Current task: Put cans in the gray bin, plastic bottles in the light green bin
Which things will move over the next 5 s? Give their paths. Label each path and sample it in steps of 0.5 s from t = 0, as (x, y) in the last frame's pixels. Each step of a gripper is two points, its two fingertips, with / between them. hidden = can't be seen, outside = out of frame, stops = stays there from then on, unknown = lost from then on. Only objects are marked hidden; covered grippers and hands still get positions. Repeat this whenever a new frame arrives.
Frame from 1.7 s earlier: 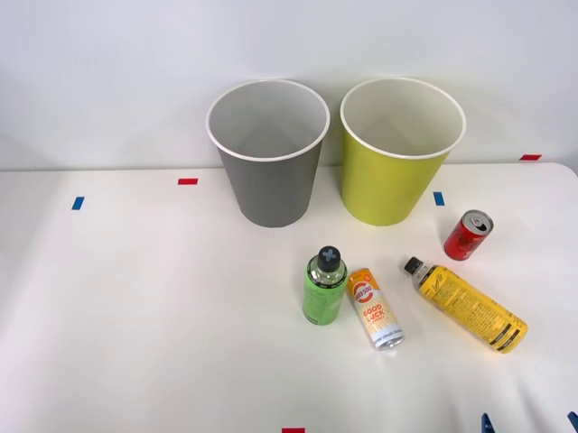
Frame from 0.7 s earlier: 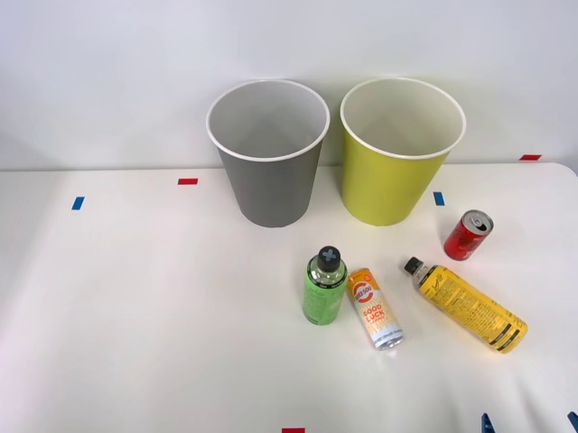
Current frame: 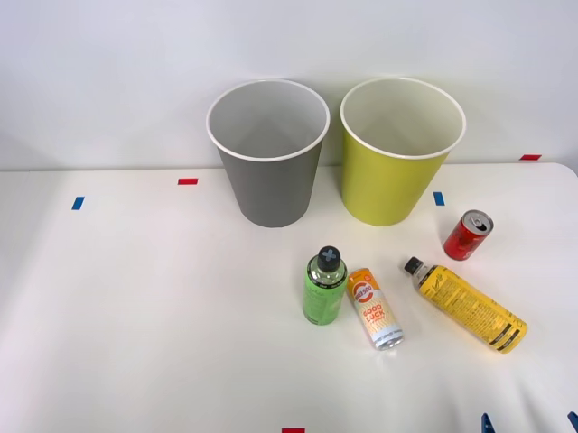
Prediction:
robot's right gripper: (489, 420)/(569, 418) (489, 420)/(569, 418) (489, 420)/(569, 418) (489, 420)/(569, 418) (489, 420)/(569, 418) (477, 410)/(555, 409) (480, 397)/(554, 386) (447, 333)/(509, 311) (425, 304)/(484, 282) (420, 299)/(474, 274) (419, 296)/(471, 271)

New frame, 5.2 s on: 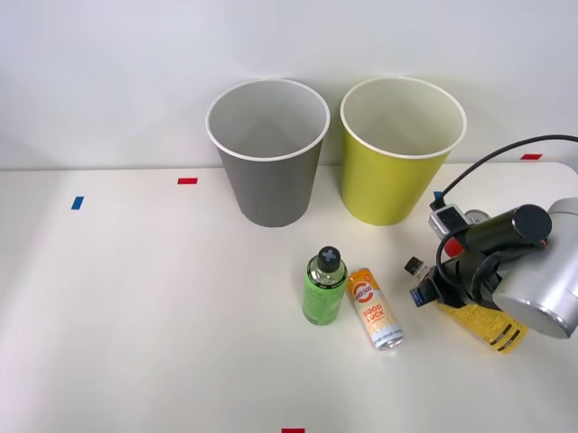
yellow plastic bottle with black cap: (468, 305) (468, 305) (468, 305) (469, 304) (469, 305) (472, 299) (465, 289) (452, 273) (436, 239) (428, 177) (443, 93)
robot's right gripper: (418, 291)/(469, 268) (427, 294)/(472, 263) (438, 303)/(481, 268) (431, 310)/(472, 277) (432, 307)/(464, 279) (447, 292)/(454, 286) (442, 283)/(449, 278) (426, 258)/(433, 254) (412, 224)/(419, 220) (408, 165)/(416, 163) (433, 60)/(441, 61)

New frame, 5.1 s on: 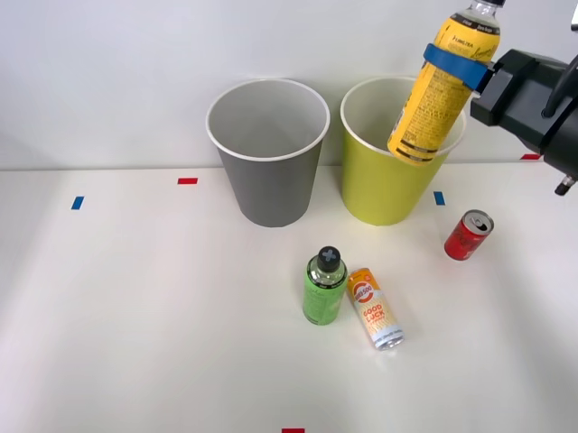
yellow plastic bottle with black cap: (446, 81) (445, 48) (428, 58) (390, 145) (383, 176) stops
robot's right gripper: (437, 50)/(445, 52) (443, 18)/(450, 20) (423, 36)/(430, 38) (402, 29)/(448, 36) (402, 40)/(452, 42) (458, 68)/(517, 63) (508, 139)/(573, 135) (515, 206)/outside (472, 247)/(536, 244) (455, 274)/(521, 258) (448, 283)/(517, 273)

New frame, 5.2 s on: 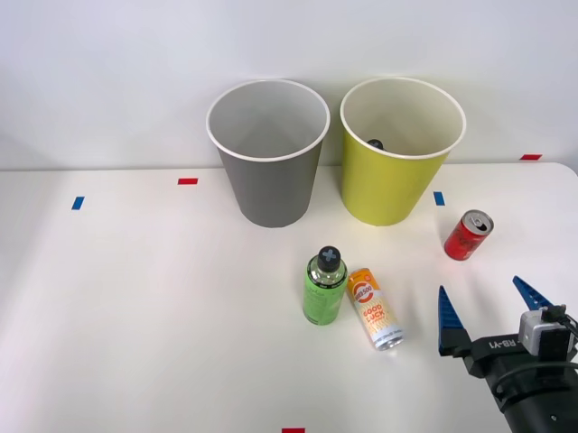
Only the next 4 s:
robot's right gripper: (446, 289)/(515, 280) (451, 293)/(522, 287) (451, 294)/(515, 296) (441, 336)/(505, 325) (448, 366)/(514, 356) (449, 389)/(515, 380) (446, 396)/(512, 387) stops

